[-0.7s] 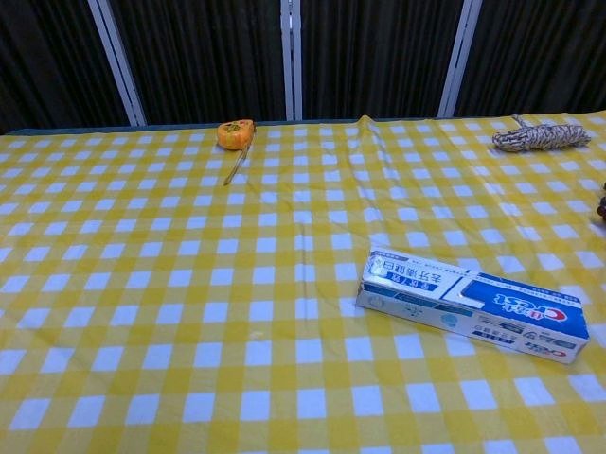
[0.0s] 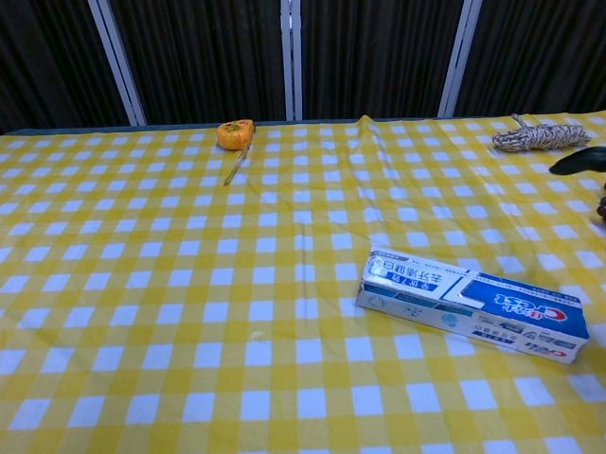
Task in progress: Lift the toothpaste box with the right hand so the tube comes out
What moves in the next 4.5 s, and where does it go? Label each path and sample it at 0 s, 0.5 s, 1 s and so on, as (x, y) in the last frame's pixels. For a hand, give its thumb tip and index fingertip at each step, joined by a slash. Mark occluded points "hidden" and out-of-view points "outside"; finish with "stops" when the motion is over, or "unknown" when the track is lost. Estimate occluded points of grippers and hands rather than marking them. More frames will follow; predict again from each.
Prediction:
blue and white toothpaste box: (472, 304) (472, 304) (467, 293) (462, 280) (480, 131) (465, 42) (484, 39) (509, 111) (485, 251) (474, 298)
toothpaste tube: hidden hidden hidden hidden hidden (401, 151) (412, 229) (415, 236) stops
right robot hand: (604, 270)/(550, 170) (509, 323)/(446, 217) (476, 317)/(421, 231) (458, 297)/(417, 236) (494, 153)/(425, 106) (500, 37)/(434, 29) (512, 40)/(455, 37) (526, 113)/(481, 102) (528, 236)/(448, 175) (579, 201)/(516, 116)

